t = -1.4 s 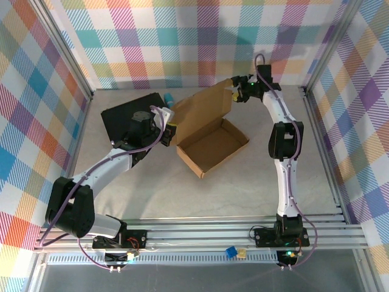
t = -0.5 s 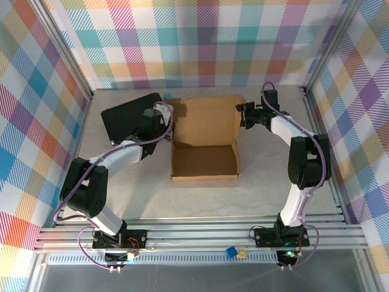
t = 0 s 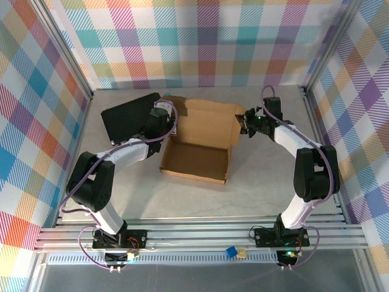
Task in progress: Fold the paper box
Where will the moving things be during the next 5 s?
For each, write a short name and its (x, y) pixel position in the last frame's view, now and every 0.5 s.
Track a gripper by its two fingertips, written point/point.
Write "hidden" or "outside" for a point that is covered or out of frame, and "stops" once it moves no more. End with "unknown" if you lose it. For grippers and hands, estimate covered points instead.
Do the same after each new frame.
brown cardboard box: (201, 139) (200, 140) (199, 141) (198, 142) (198, 142) (199, 142) (201, 141) (202, 138) (203, 133) (204, 131) (204, 128)
robot's left gripper: (171, 117)/(171, 117) (171, 116)/(171, 116) (172, 116)/(172, 116) (172, 116)/(172, 116) (171, 117)/(171, 117) (168, 121)/(168, 121) (169, 124)/(169, 124) (169, 124)/(169, 124) (169, 125)/(169, 125) (170, 124)/(170, 124) (172, 122)/(172, 122)
robot's right gripper: (231, 119)/(233, 124) (231, 122)/(233, 125) (231, 123)/(232, 131) (231, 127)/(231, 139) (234, 134)/(233, 146) (233, 136)/(232, 147) (244, 135)/(243, 146) (255, 121)/(258, 132) (249, 114)/(260, 109) (234, 109)/(241, 101) (232, 110)/(237, 105)

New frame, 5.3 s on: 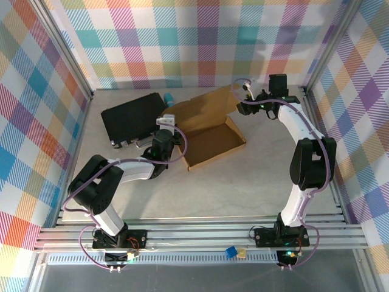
brown cardboard box: (205, 128) (200, 126) (196, 125) (198, 126) (198, 131) (197, 136) (197, 142) (197, 148) (196, 151) stops
robot's left gripper: (172, 122)/(172, 122) (162, 122)/(163, 122) (163, 118)/(163, 118) (164, 117)/(164, 117) (166, 117)/(166, 117) (166, 123)/(166, 123) (165, 130)/(166, 130) (164, 140)/(165, 139) (159, 152)/(167, 148) (144, 158)/(154, 149) (142, 126)/(154, 104)
robot's right gripper: (236, 105)/(245, 97) (226, 104)/(233, 94) (217, 98)/(221, 91) (223, 98)/(225, 95) (226, 103)/(226, 103) (227, 110)/(227, 110) (229, 120)/(229, 120) (228, 128)/(228, 127) (227, 131)/(227, 131) stops

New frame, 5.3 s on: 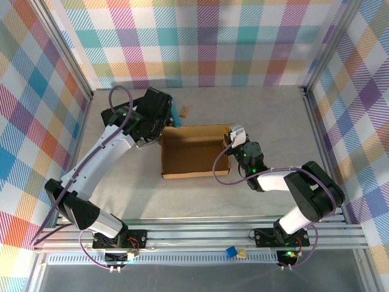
brown cardboard box: (195, 151) (195, 151) (195, 153) (193, 153) (192, 153) (193, 156) (194, 159) stops
robot's left gripper: (157, 130)/(163, 109) (167, 135)/(168, 124) (168, 137)/(168, 136) (166, 146)/(166, 146) (167, 148)/(167, 148) (166, 161)/(166, 161) (166, 180)/(168, 173) (161, 179)/(168, 164) (149, 169)/(157, 154) (154, 159)/(164, 150) (158, 156)/(164, 151)
robot's right gripper: (226, 131)/(227, 131) (226, 131)/(226, 131) (226, 131)/(226, 131) (225, 145)/(235, 140) (230, 149)/(242, 145) (229, 136)/(241, 139) (227, 146)/(238, 152) (224, 147)/(232, 153) (223, 148)/(230, 152) stops

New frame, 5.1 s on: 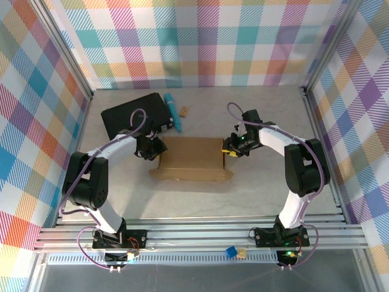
brown cardboard box: (191, 160) (190, 149) (189, 148) (188, 149) (187, 149) (185, 150) (189, 140) (194, 136) (198, 136) (202, 135) (205, 136)
robot's left gripper: (159, 154)/(164, 151) (158, 151)/(160, 150) (157, 151)/(157, 151) (153, 151)/(153, 151) (153, 151)/(153, 151) (153, 151)/(154, 150) (139, 141)/(143, 128) (154, 148)/(153, 131) (169, 147)/(167, 130) (175, 145)/(172, 132) (174, 144)/(172, 135)
robot's right gripper: (223, 150)/(228, 153) (226, 143)/(233, 148) (222, 135)/(229, 141) (216, 129)/(222, 137) (211, 143)/(216, 151) (206, 144)/(209, 150) (211, 130)/(214, 139) (218, 129)/(221, 139) (223, 128)/(225, 138) (225, 130)/(227, 141) (228, 129)/(231, 147)

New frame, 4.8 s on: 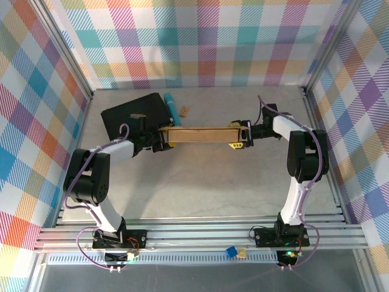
brown cardboard box: (204, 134) (208, 139) (209, 140) (208, 141) (208, 139) (207, 139) (207, 139) (204, 139) (196, 140) (192, 144) (192, 144)
robot's left gripper: (175, 143)/(173, 133) (170, 149)/(168, 141) (160, 154)/(156, 137) (172, 154)/(170, 133) (179, 149)/(176, 130) (183, 148)/(181, 130) (184, 149)/(183, 136) (180, 150)/(179, 139) (173, 152)/(171, 141) (167, 156)/(166, 145) (166, 155)/(166, 144)
robot's right gripper: (226, 129)/(228, 143) (233, 126)/(237, 143) (233, 132)/(236, 142) (232, 132)/(234, 143) (232, 133)/(234, 144) (232, 133)/(234, 144) (232, 132)/(234, 145) (235, 128)/(239, 147) (256, 113)/(263, 124) (240, 119)/(245, 115) (235, 131)/(239, 126)

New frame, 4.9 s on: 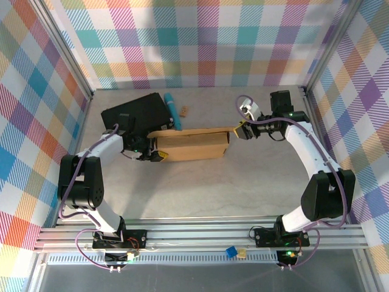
brown cardboard box: (192, 144) (192, 144) (192, 144) (191, 143) (191, 143) (191, 143) (190, 144) (187, 145) (186, 147) (188, 151) (190, 150)
robot's left gripper: (167, 155)/(166, 145) (166, 154)/(166, 144) (166, 154)/(166, 144) (166, 154)/(166, 144) (166, 154)/(166, 144) (166, 154)/(165, 144) (166, 155)/(165, 144) (164, 157)/(163, 141) (148, 160)/(152, 139) (130, 148)/(134, 141) (141, 138)/(149, 136)
robot's right gripper: (235, 131)/(240, 125) (231, 131)/(234, 128) (231, 132)/(234, 129) (232, 131)/(232, 131) (230, 131)/(230, 131) (227, 132)/(227, 132) (225, 134)/(225, 134) (222, 135)/(222, 135) (221, 133)/(221, 133) (221, 132)/(221, 132) (229, 131)/(229, 131)

